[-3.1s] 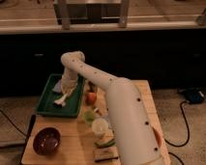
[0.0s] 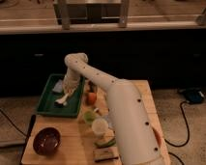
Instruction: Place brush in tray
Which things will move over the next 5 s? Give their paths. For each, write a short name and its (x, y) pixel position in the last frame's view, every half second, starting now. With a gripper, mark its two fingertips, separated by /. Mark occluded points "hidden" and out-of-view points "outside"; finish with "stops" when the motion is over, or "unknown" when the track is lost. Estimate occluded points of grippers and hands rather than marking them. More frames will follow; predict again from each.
white dish brush with black bristles: (65, 98) (65, 98) (65, 98) (65, 98) (65, 98) (65, 98) (66, 100) stops
robot's right gripper: (68, 97)/(66, 96) (68, 97)/(67, 96) (68, 97)/(67, 96) (68, 97)/(67, 96) (68, 97)/(67, 96) (72, 100)/(62, 95) (76, 100)/(58, 92) (75, 100)/(57, 92) (74, 99)/(56, 92) stops

